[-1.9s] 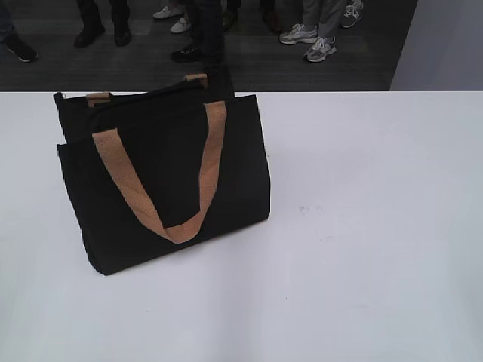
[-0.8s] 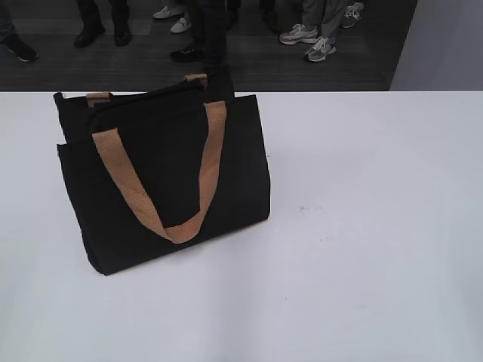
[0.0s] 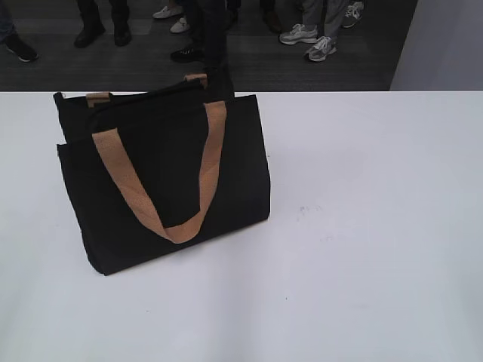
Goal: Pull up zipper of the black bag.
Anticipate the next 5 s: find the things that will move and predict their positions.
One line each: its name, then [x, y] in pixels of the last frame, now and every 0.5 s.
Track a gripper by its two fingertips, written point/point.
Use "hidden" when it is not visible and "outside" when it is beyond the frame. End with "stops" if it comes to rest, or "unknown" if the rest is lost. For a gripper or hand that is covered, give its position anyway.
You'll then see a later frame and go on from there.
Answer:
robot's left gripper: outside outside outside outside [16, 169]/[31, 184] [27, 167]/[41, 188] [62, 183]/[74, 202] [78, 194]/[89, 216] [100, 197]/[109, 219] [102, 204]/[104, 208] [61, 149]/[64, 153]

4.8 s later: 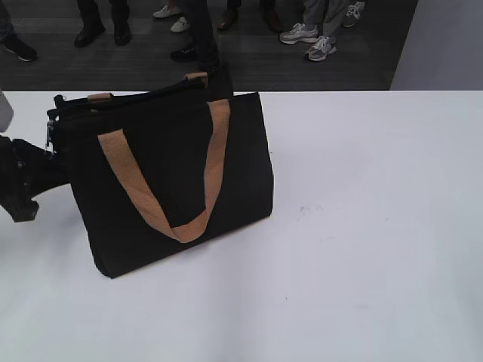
robot's left gripper: [77, 168]/[79, 172] [32, 110]/[36, 115] [26, 83]/[30, 88] [23, 57]/[27, 60] [29, 52]/[31, 54] stops
robot's right gripper: outside outside outside outside [406, 11]/outside [203, 23]/outside [89, 102]/[114, 70] [85, 112]/[108, 82] [81, 118]/[103, 90] [90, 124]/[109, 98] [100, 110]/[100, 110]

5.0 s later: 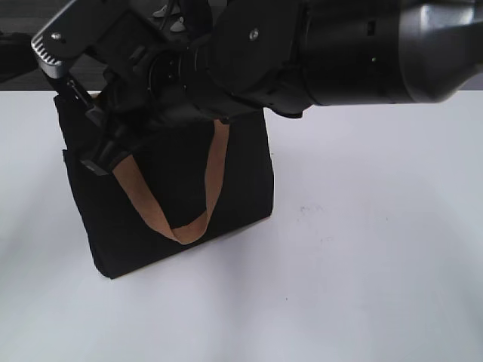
robot's left gripper: [28, 52]/[30, 54] [16, 96]/[18, 98] outside outside outside outside outside outside outside/[2, 204] outside outside
robot's right gripper: [100, 110]/[100, 110] [99, 105]/[99, 105] [100, 105]/[100, 105] [134, 93]/[134, 93] [163, 94]/[163, 94] [225, 77]/[225, 77] [247, 83]/[247, 82] [246, 80]/[262, 54] [273, 141]/[274, 109] [406, 124]/[432, 103] outside

